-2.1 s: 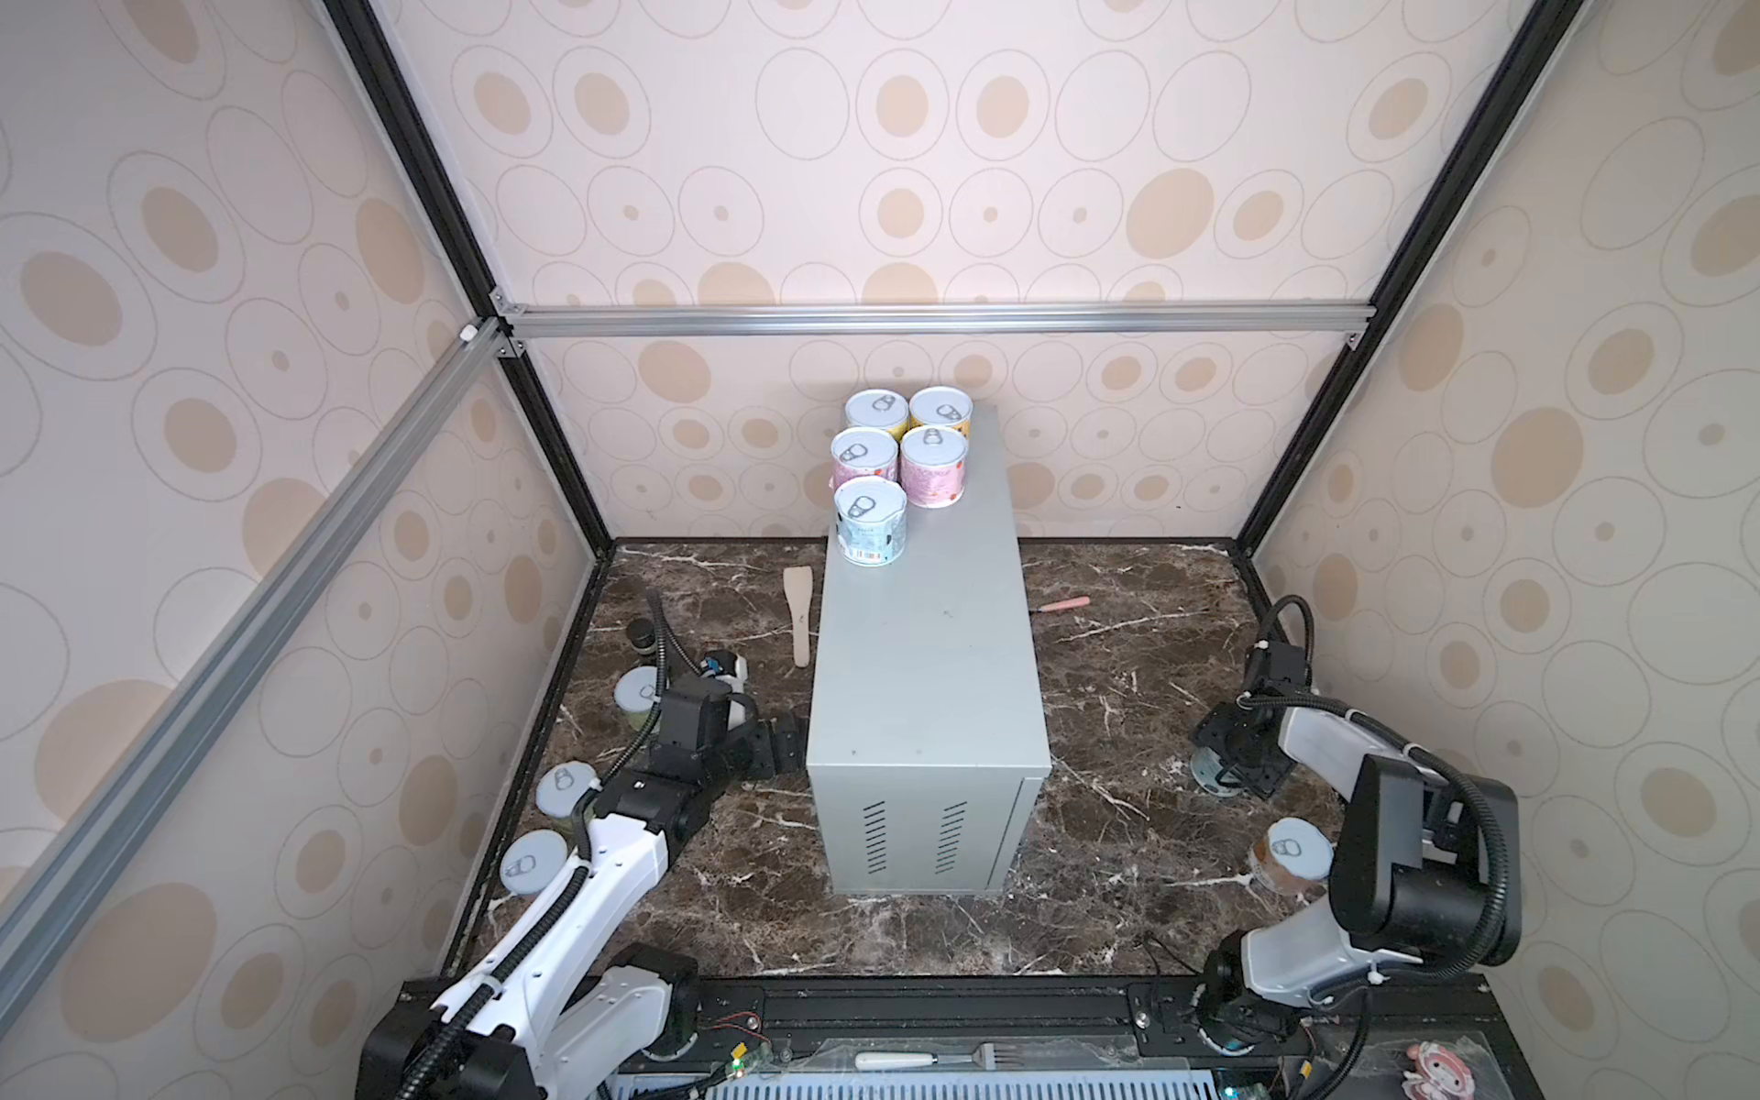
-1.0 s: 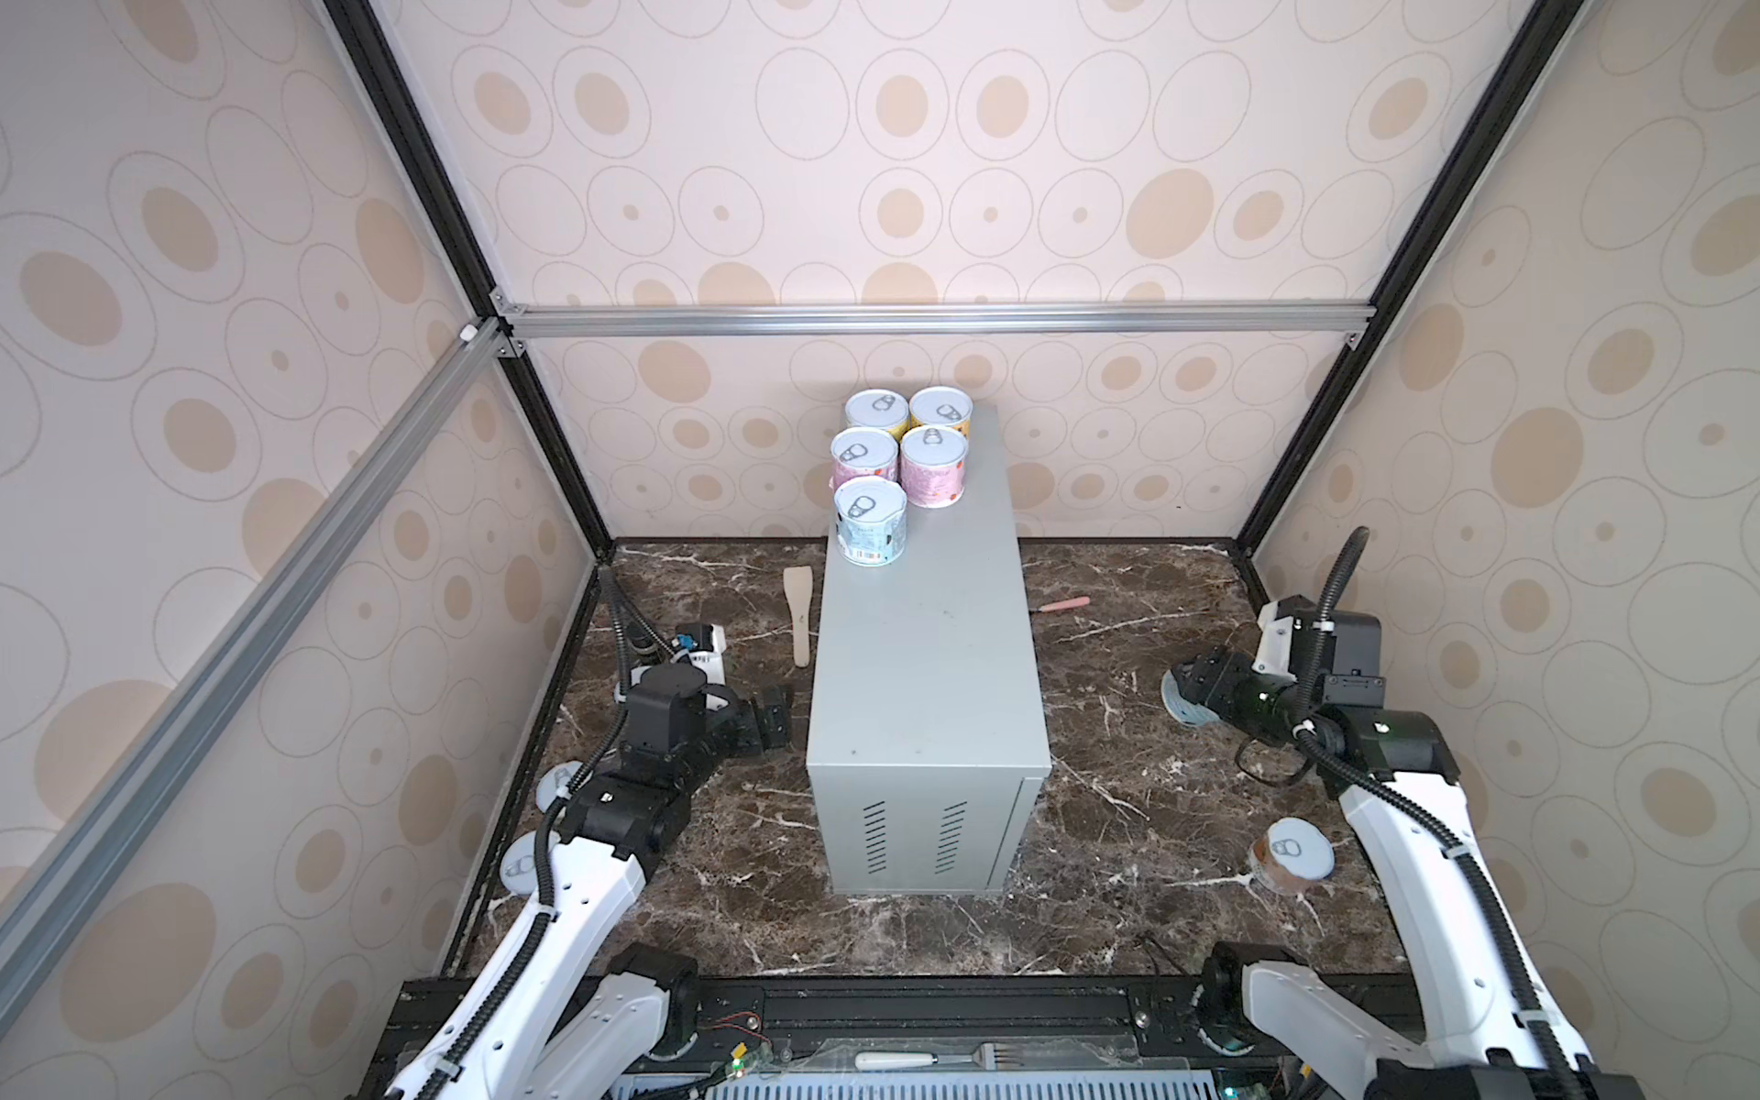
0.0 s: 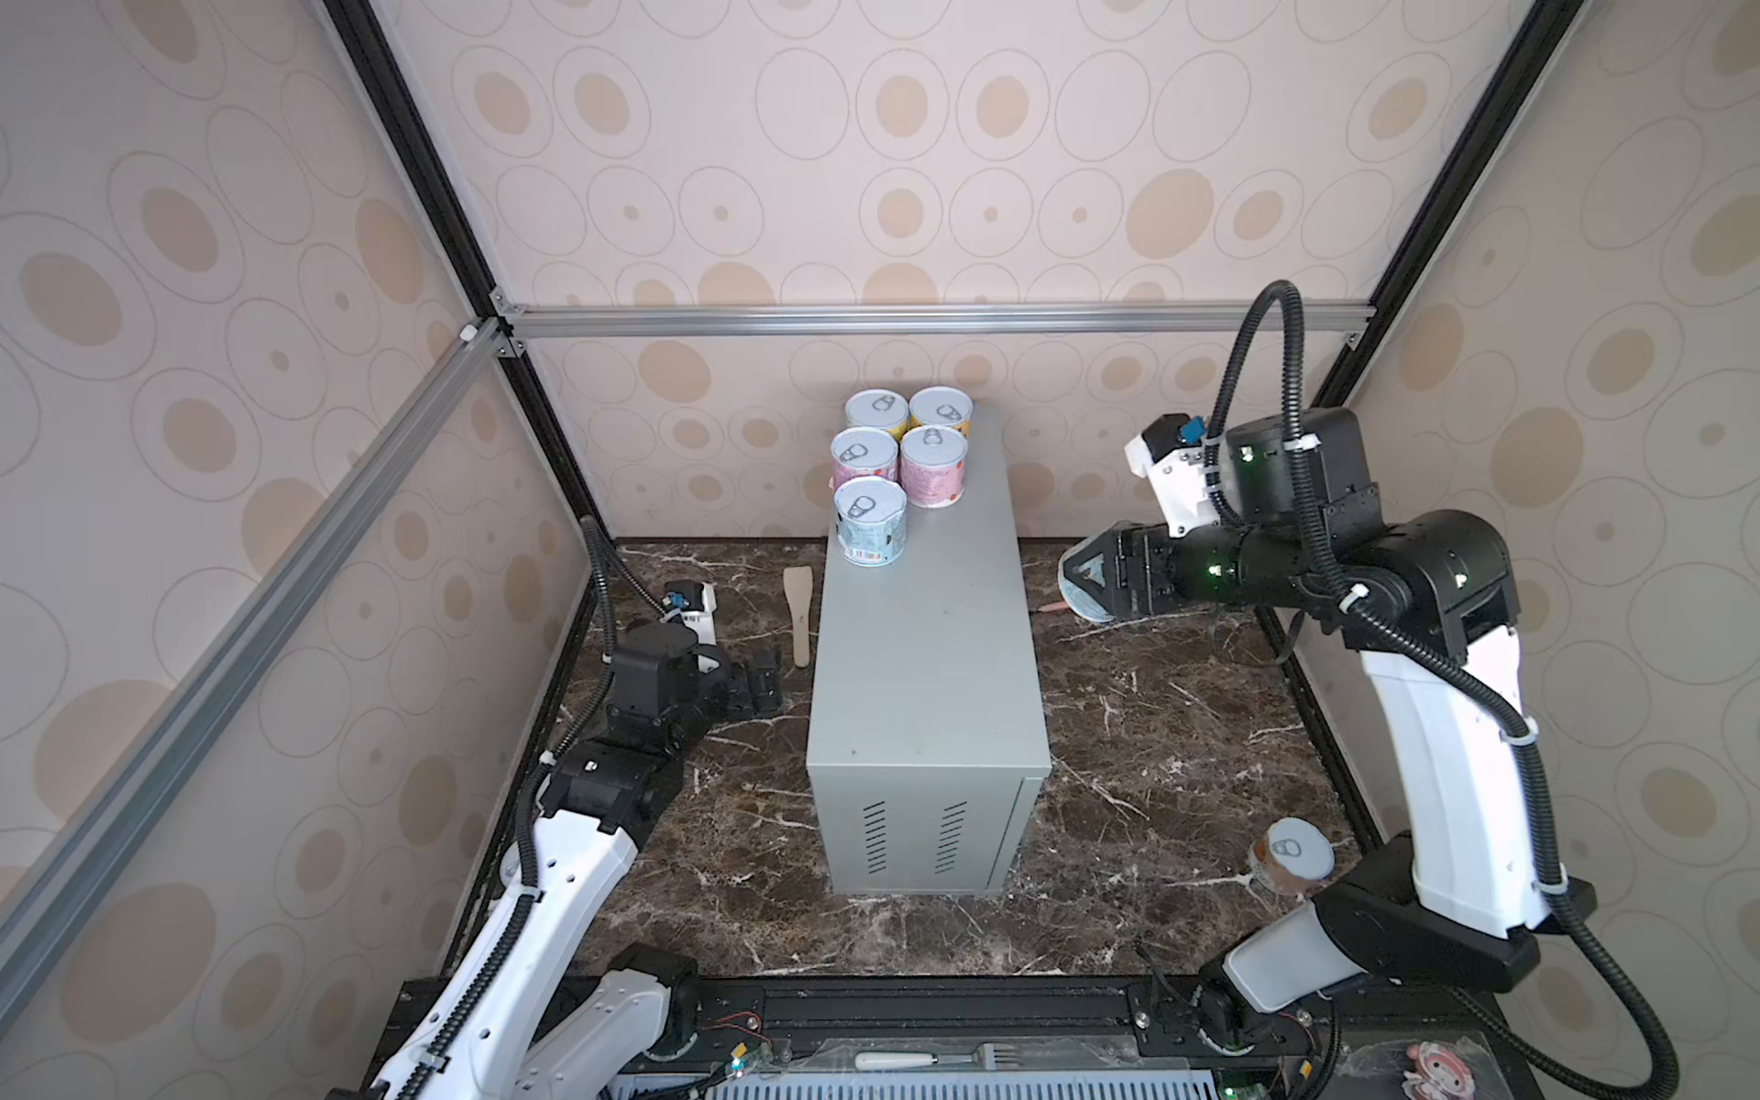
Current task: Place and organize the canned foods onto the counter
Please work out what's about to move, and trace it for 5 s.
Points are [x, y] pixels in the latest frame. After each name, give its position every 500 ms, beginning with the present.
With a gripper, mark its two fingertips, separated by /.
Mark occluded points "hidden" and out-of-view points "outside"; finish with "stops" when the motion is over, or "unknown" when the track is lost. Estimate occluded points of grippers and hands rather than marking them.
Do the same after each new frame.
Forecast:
light blue can: [1100, 577] [1046, 574] [992, 570] [978, 566] [976, 564] [976, 564] [972, 561] [952, 545] [942, 523] stops
robot's left gripper: [696, 653]/[774, 650] [705, 687]/[779, 684] [710, 687]/[783, 685] [714, 690]/[787, 688] [713, 690]/[786, 688] [712, 693]/[785, 691] [717, 693]/[788, 689] [713, 687]/[782, 680] stops
robot's right gripper: [1063, 568]/[1120, 555] [998, 577]/[1053, 556] [955, 575]/[1008, 550] [914, 574]/[983, 541] [941, 550]/[1016, 513] [998, 604]/[1047, 576] [982, 595]/[1019, 575] [945, 582]/[981, 565] [936, 556]/[970, 541] stops

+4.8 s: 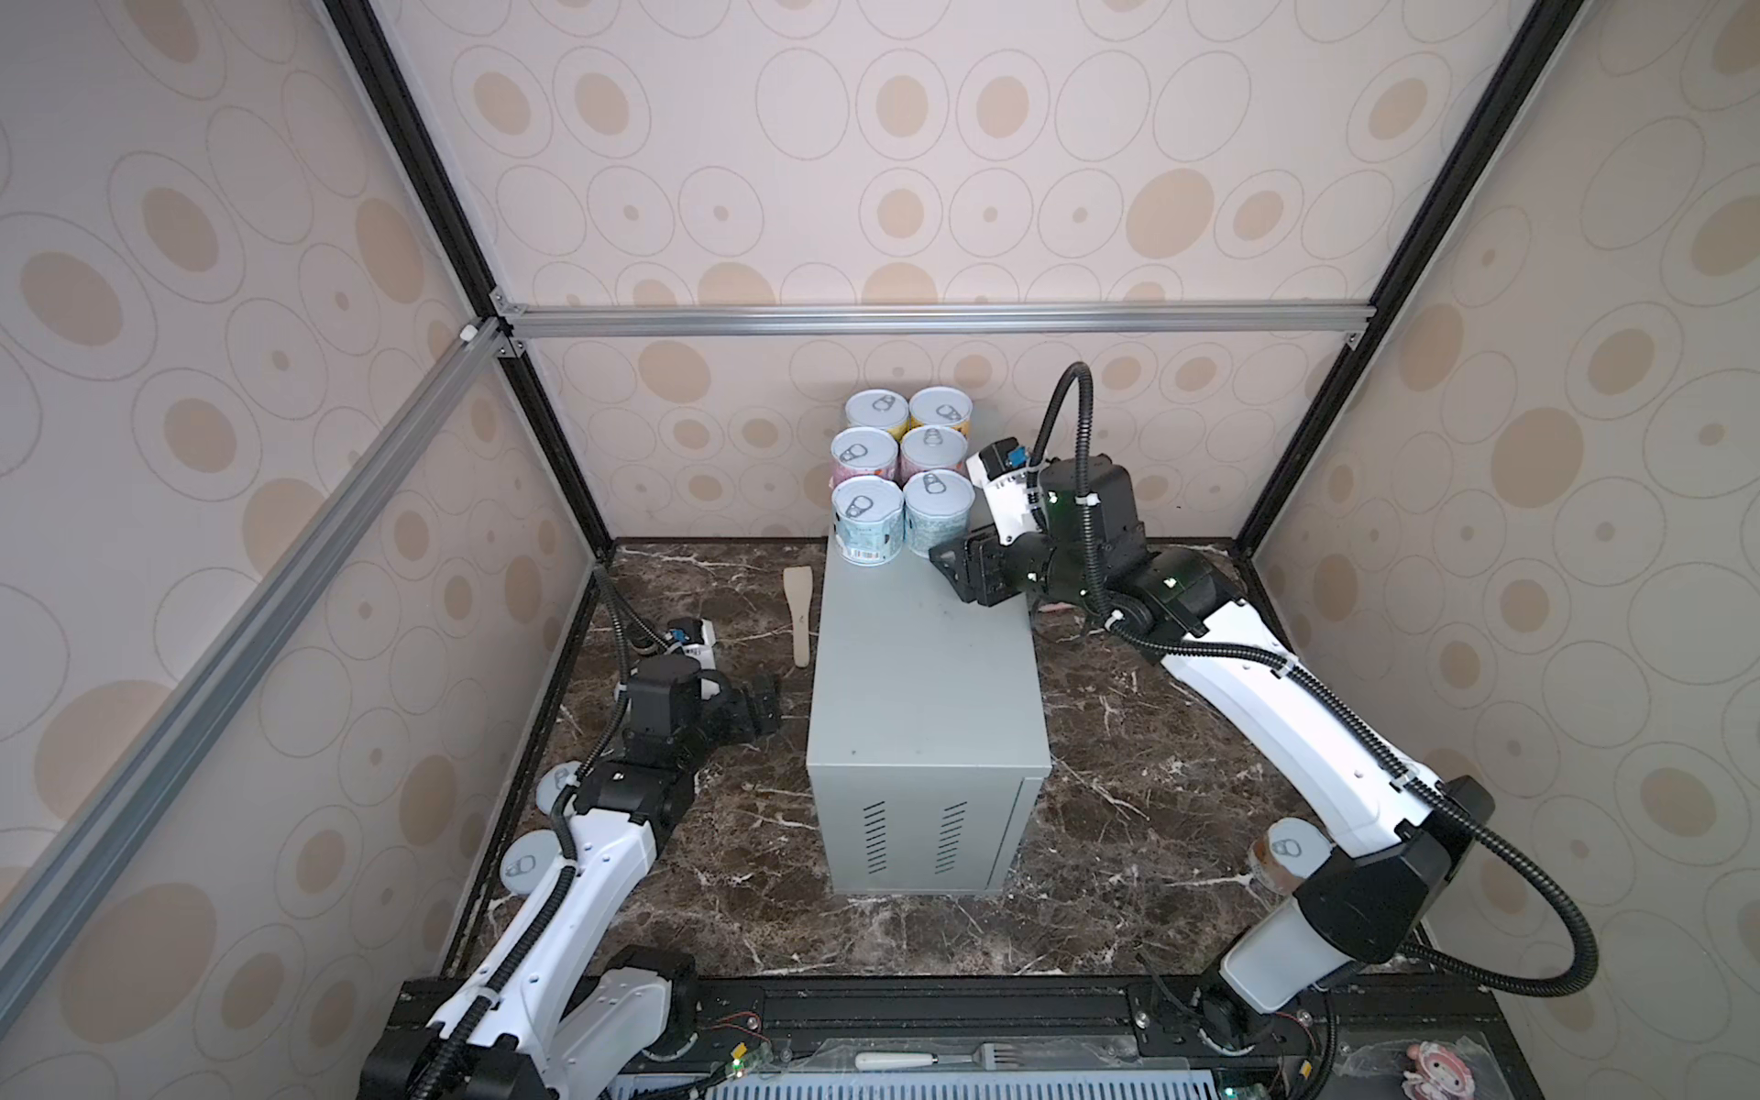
robot's left gripper: [706, 688]/[775, 679] [674, 694]/[748, 676] [633, 706]/[709, 675] [624, 714]/[699, 687] [610, 708]/[680, 676] [606, 708]/[671, 675] [608, 699]/[671, 667] [606, 714]/[665, 685] stops
robot's right gripper: [928, 547]/[967, 531] [964, 559]/[1019, 536] [1054, 602]/[1115, 592] [1075, 677]/[1128, 688] [1052, 694]/[1101, 705] [1046, 703]/[1089, 718] stops

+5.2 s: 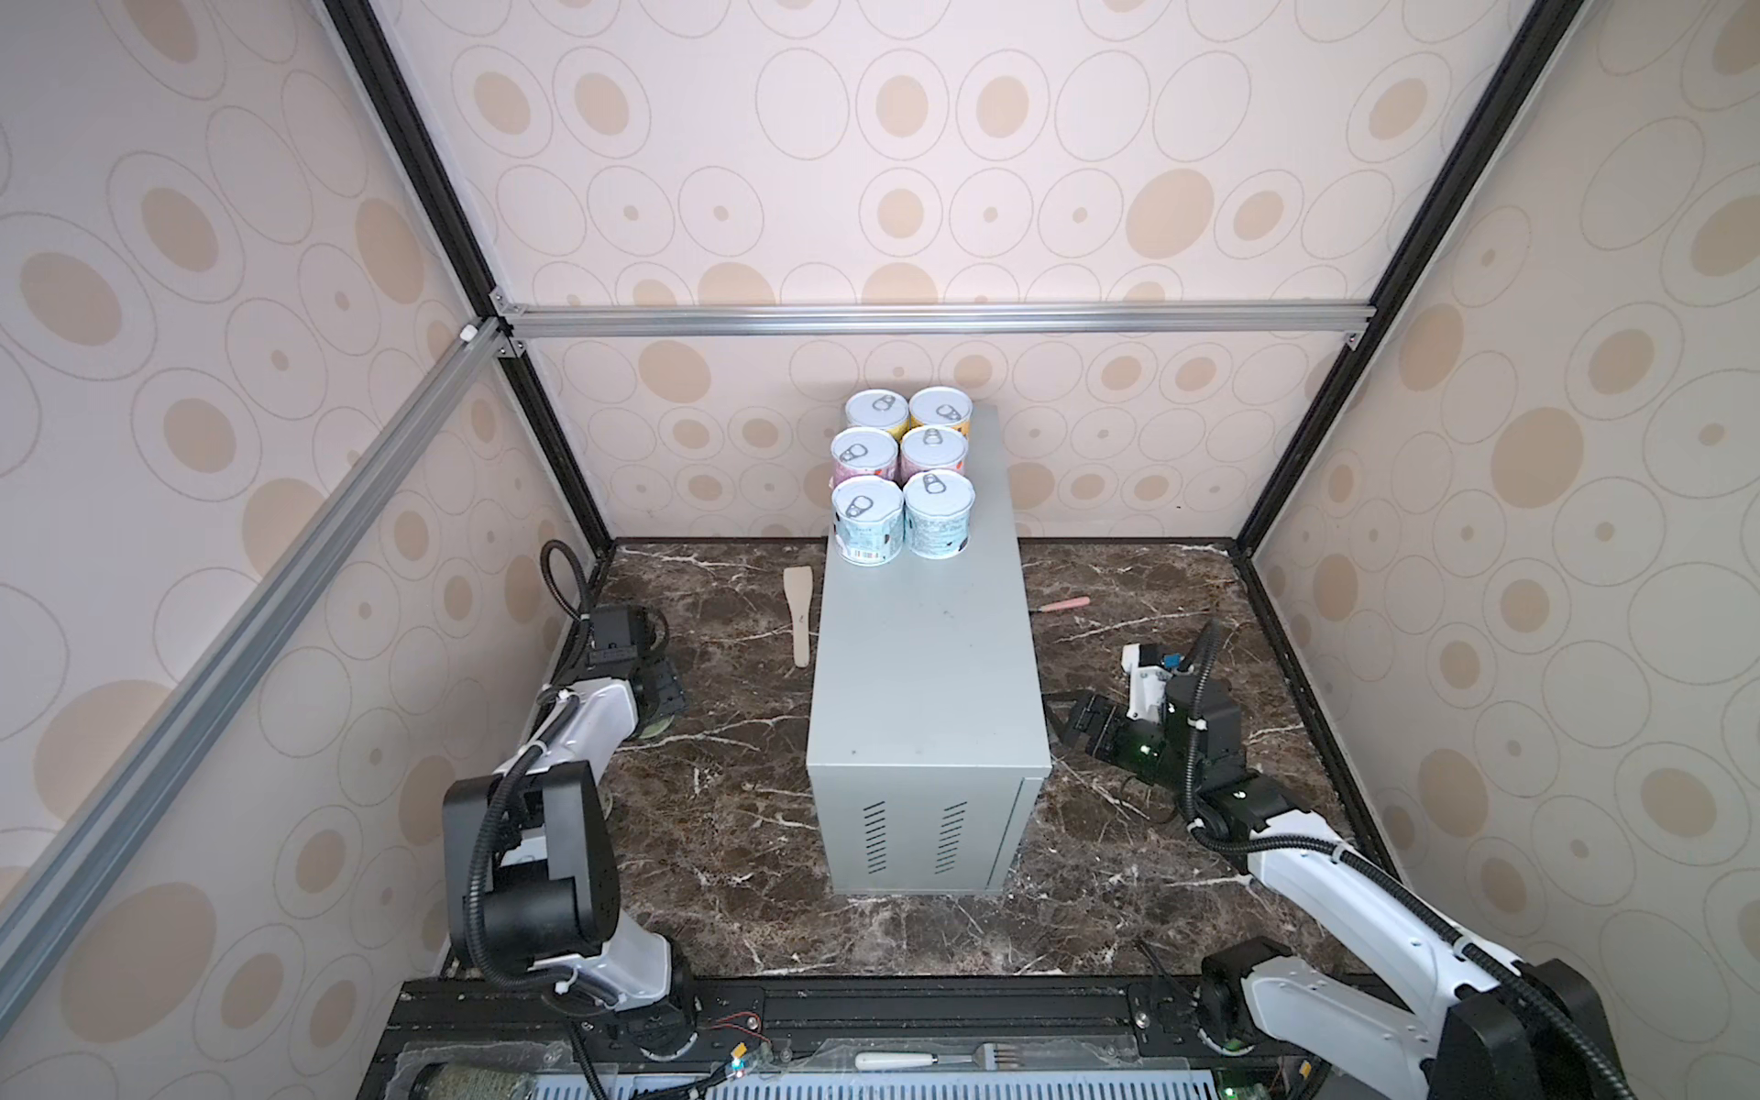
green can: [646, 704] [655, 690] [655, 641] [682, 586] [716, 584] [735, 583] [764, 574] [797, 570] [848, 588] stops
robot's left gripper: [618, 716]/[669, 693] [634, 704]/[688, 682] [640, 648]/[695, 628] [669, 586]/[726, 573] [705, 586]/[766, 579] [715, 599]/[776, 588] [757, 591]/[819, 581] [771, 571]/[839, 564] [807, 592]/[878, 599] [820, 583]/[892, 592] [809, 569]/[902, 580]
robot's right gripper: [1041, 697]/[1081, 712] [1043, 702]/[1088, 715] [1061, 694]/[1111, 704] stops

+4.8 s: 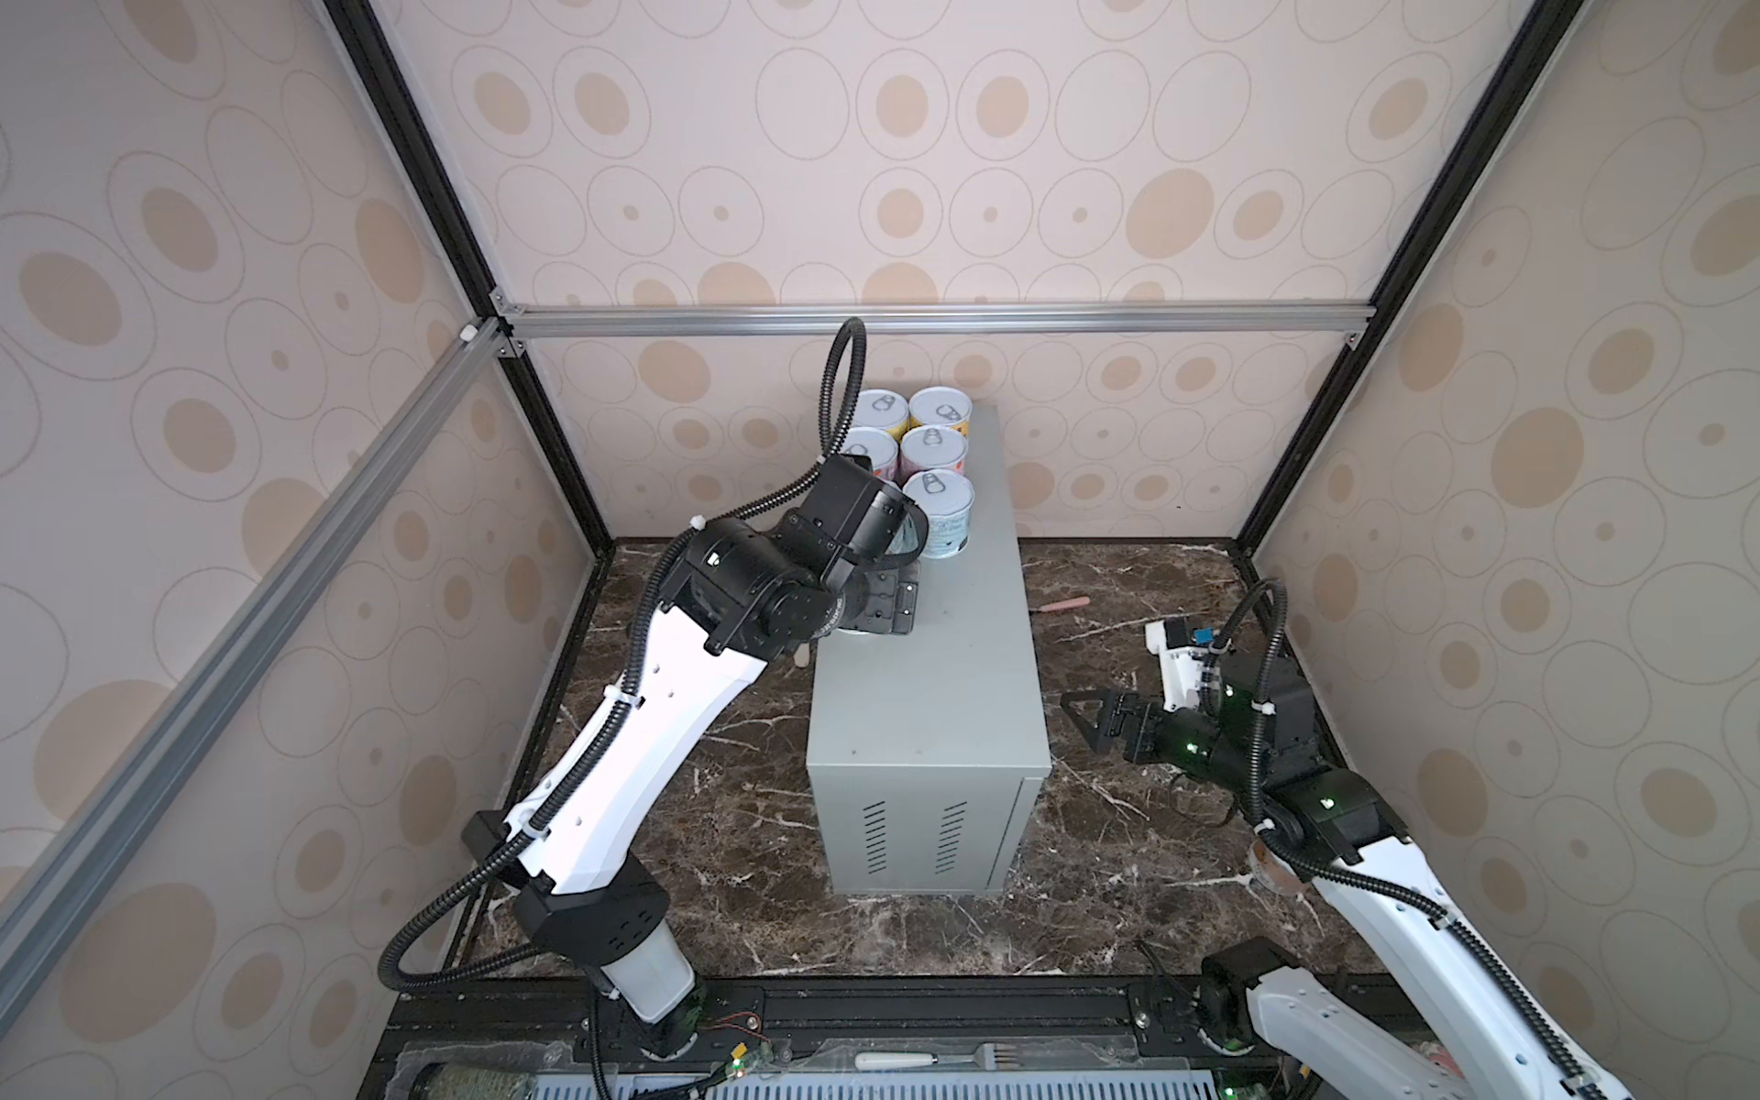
green can: [861, 586] [858, 586] [858, 586] [858, 586] [884, 581] [915, 580] [931, 580] stops
robot's left gripper: [818, 578]/[901, 590] [771, 573]/[864, 581] [779, 589]/[820, 590] [761, 565]/[800, 563] [811, 573]/[846, 574] [848, 572]/[882, 575] [863, 569]/[897, 573] [867, 567]/[906, 571] [810, 577]/[874, 582] [708, 599]/[800, 592] [653, 674]/[736, 651]
robot's right gripper: [1062, 698]/[1112, 697] [1071, 698]/[1123, 699] [1089, 671]/[1145, 673] [1089, 652]/[1146, 656] [1088, 647]/[1146, 651] [1086, 647]/[1144, 652] [1086, 647]/[1144, 652] [1087, 647]/[1145, 651] [1090, 648]/[1149, 652] [1085, 674]/[1145, 682] [1060, 705]/[1117, 715]

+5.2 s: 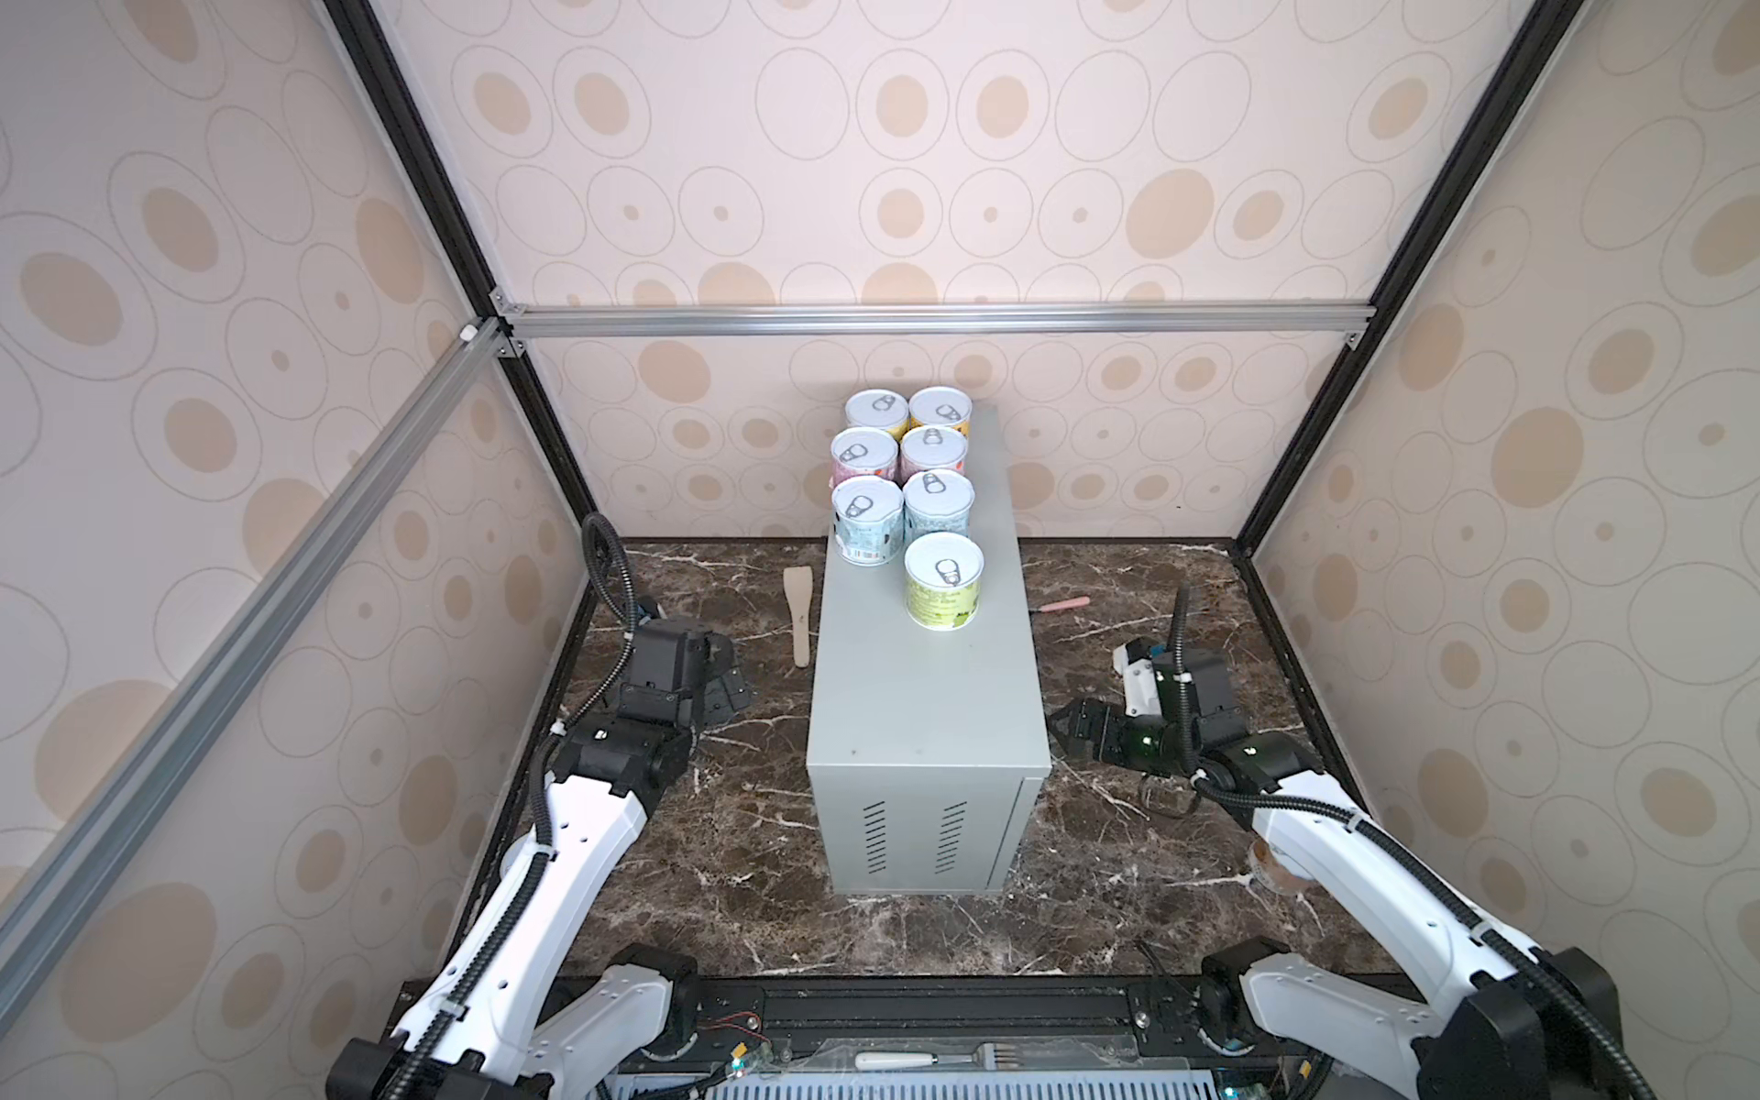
green can: hidden hidden [575, 800] [575, 800] [575, 800] [575, 800] [579, 796] [582, 789] [585, 782] [599, 750] [599, 693]
robot's left gripper: [643, 695]/[722, 667] [609, 739]/[678, 698] [564, 770]/[627, 718] [552, 791]/[608, 734] [534, 805]/[588, 745] [542, 813]/[595, 754] [560, 823]/[610, 768] [570, 820]/[612, 774] [575, 809]/[615, 765] [589, 776]/[633, 736] [581, 711]/[628, 670]
robot's right gripper: [1047, 719]/[1101, 730] [1027, 742]/[1079, 753] [1012, 745]/[1063, 755] [1010, 746]/[1061, 756] [1006, 752]/[1056, 762] [1006, 752]/[1056, 762] [1005, 751]/[1056, 761] [1006, 749]/[1056, 759] [1007, 746]/[1057, 756] [1010, 746]/[1060, 755] [1017, 738]/[1069, 746]

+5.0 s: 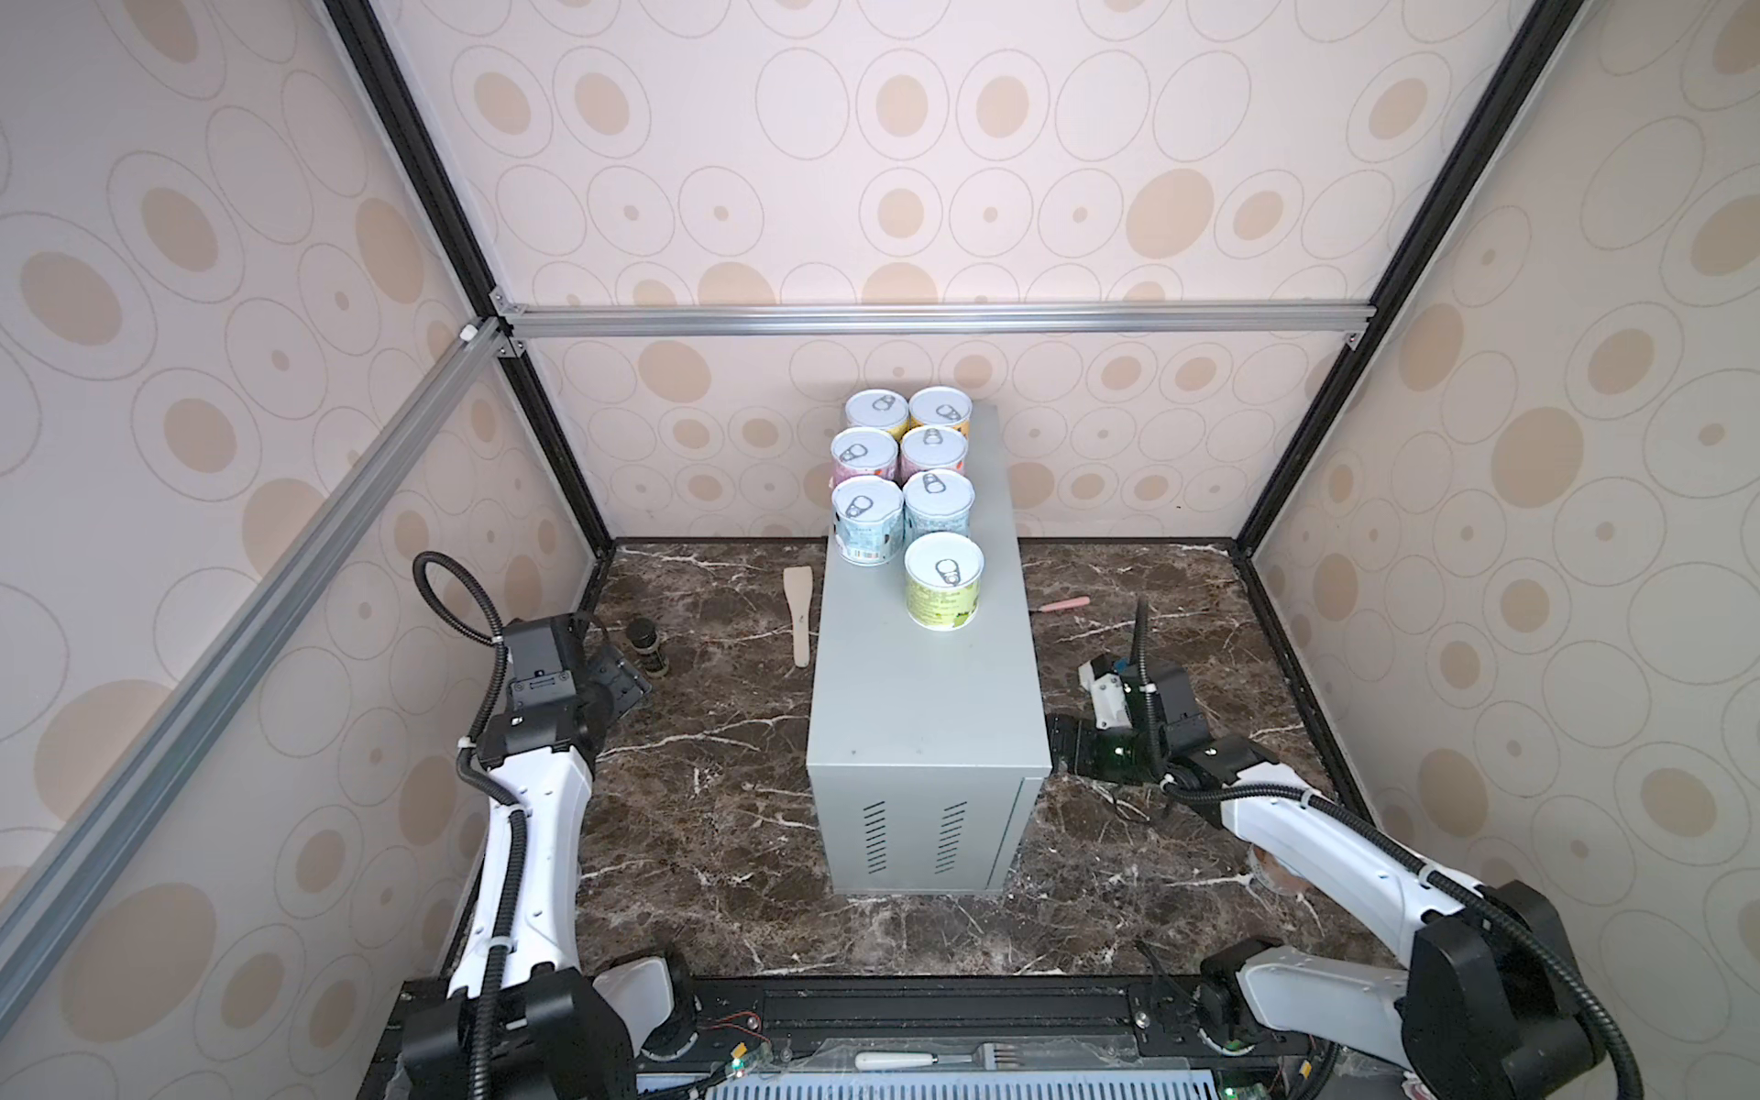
green can: [599, 693] [611, 635] [663, 591] [725, 587] [782, 583] [813, 586] [844, 588] [851, 582] stops
robot's left gripper: [581, 711]/[628, 670] [591, 647]/[644, 609] [646, 610]/[706, 585] [716, 572]/[782, 562] [755, 584]/[825, 586] [797, 590]/[865, 599] [815, 581]/[883, 592] [825, 570]/[899, 583] [824, 551]/[903, 563] [785, 537]/[850, 544] [745, 591]/[801, 595]
robot's right gripper: [1017, 738]/[1069, 746] [1026, 724]/[1079, 730] [1037, 713]/[1095, 719] [1046, 709]/[1106, 714] [1049, 708]/[1110, 713] [1048, 715]/[1109, 719] [1048, 715]/[1109, 719] [1049, 714]/[1110, 716] [1055, 714]/[1118, 716] [1072, 688]/[1139, 690] [1096, 635]/[1169, 636]

